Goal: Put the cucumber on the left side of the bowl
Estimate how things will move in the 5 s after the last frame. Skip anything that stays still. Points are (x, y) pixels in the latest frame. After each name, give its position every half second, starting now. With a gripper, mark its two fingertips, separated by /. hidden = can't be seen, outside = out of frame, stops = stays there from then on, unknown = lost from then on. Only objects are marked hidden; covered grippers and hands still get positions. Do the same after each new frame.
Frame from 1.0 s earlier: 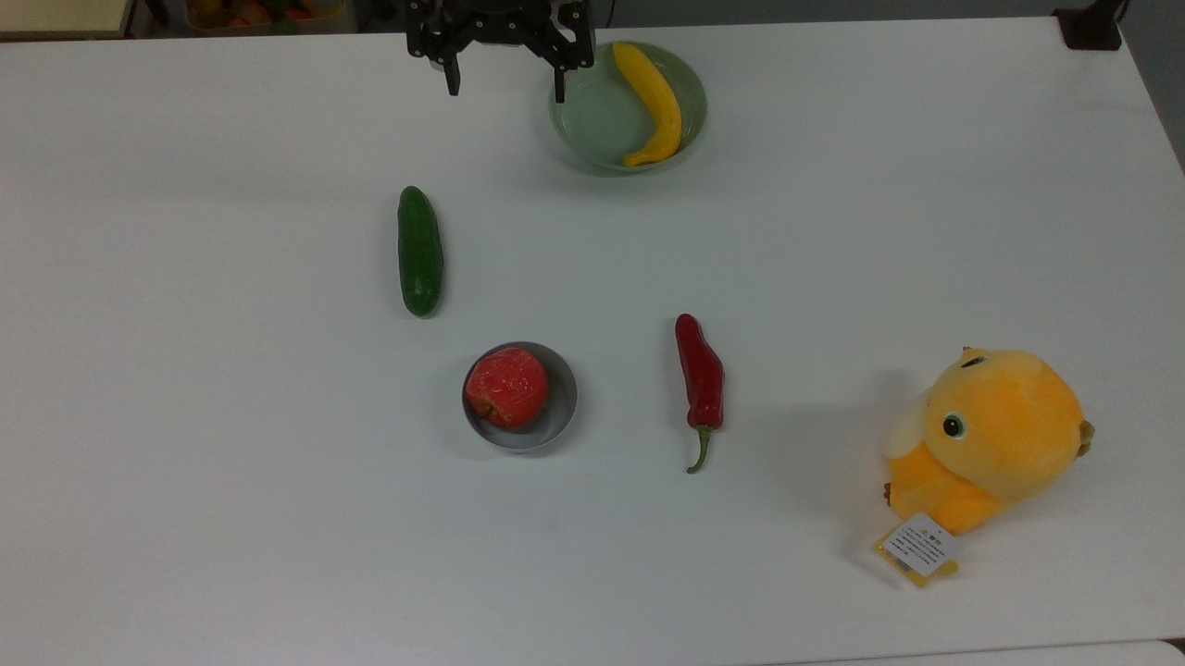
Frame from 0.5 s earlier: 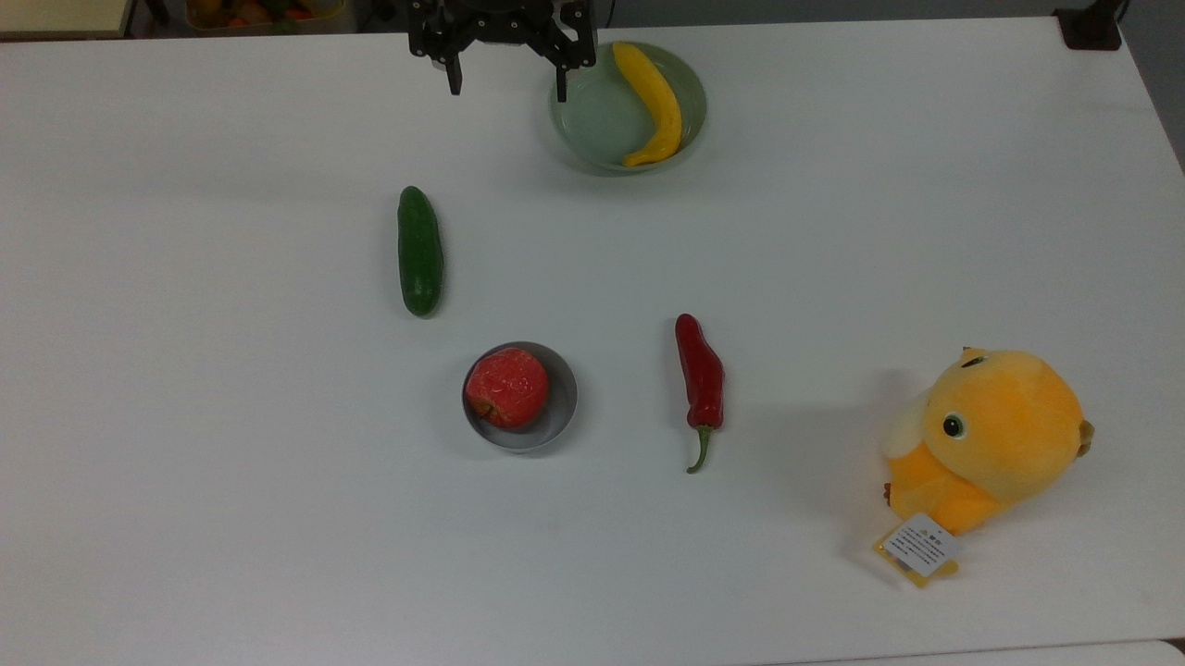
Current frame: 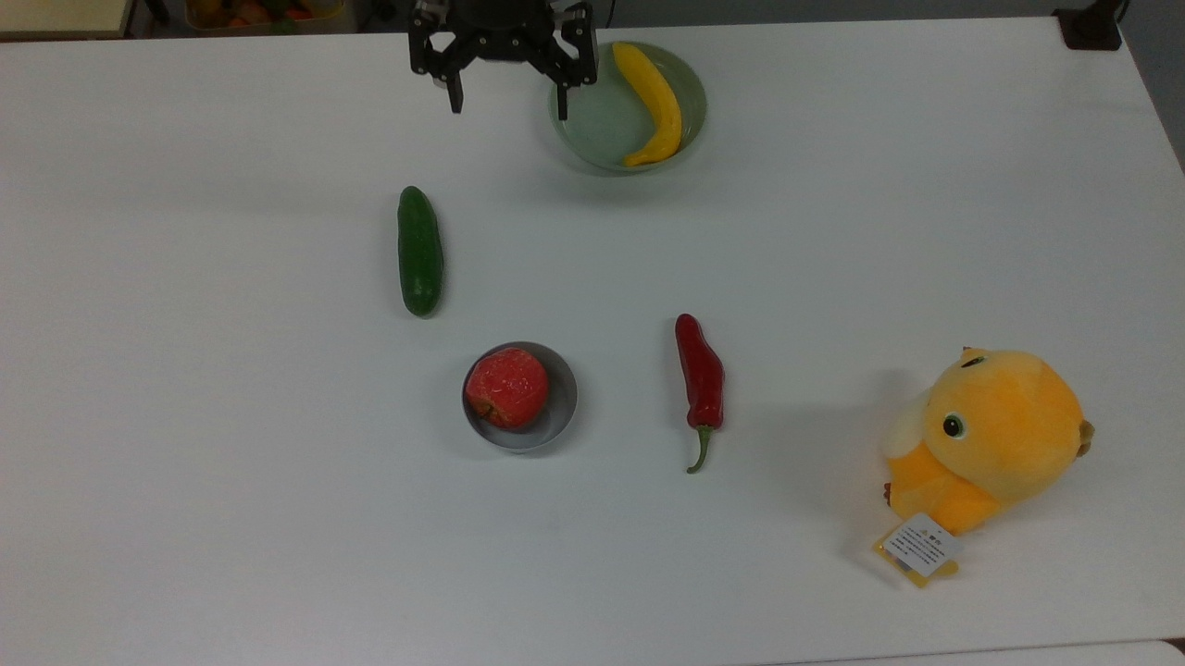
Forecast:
green cucumber: (420, 252) (420, 252) (420, 252) (420, 252) (420, 252) (420, 252) (420, 252) (422, 253) (444, 260) (506, 285) (570, 323)
gripper: (462, 109)/(558, 116) (452, 147)/(545, 156) (404, 150)/(494, 160) (376, 189)/(461, 201) (377, 226)/(457, 236) (383, 237)/(460, 245) (391, 250)/(449, 255) (400, 255)/(440, 259) (409, 249)/(454, 255) (461, 274)/(509, 282) (551, 321)/(598, 326)

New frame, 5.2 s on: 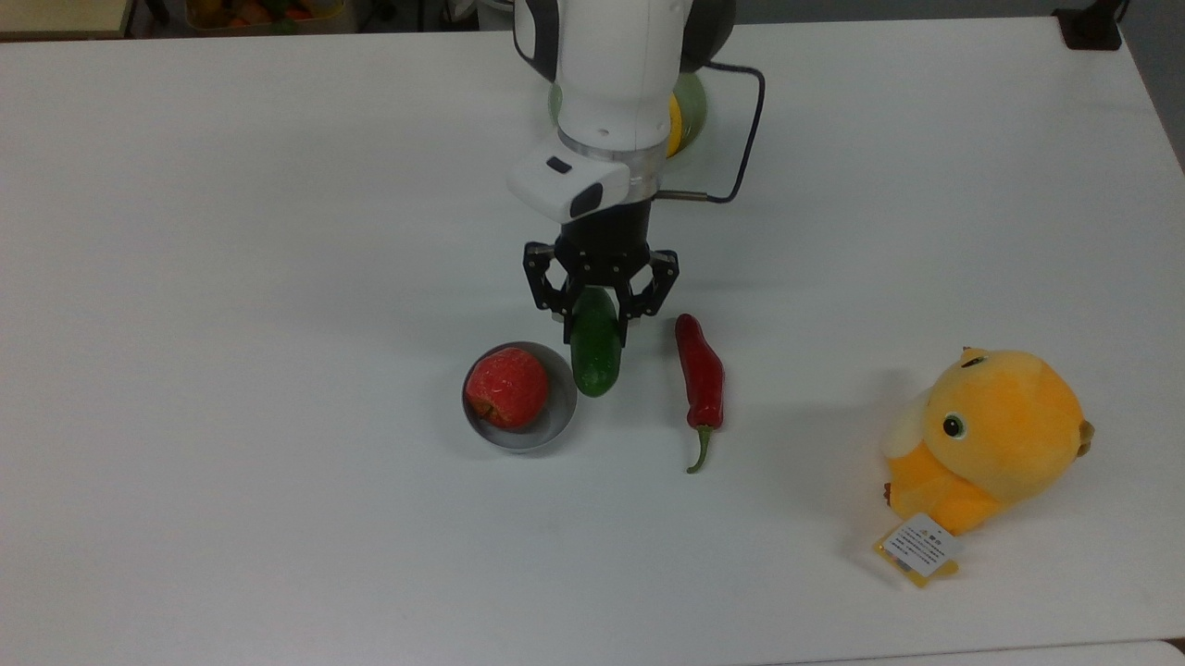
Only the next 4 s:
green cucumber: (594, 339) (621, 359) (620, 364) (611, 369) stops
gripper: (569, 342)/(615, 346) (600, 367)/(645, 368) (597, 369)/(641, 370) (581, 370)/(634, 371) (566, 363)/(651, 365) (523, 298)/(610, 310) (504, 138)/(595, 157) (457, 87)/(549, 106) (465, 107)/(555, 126)

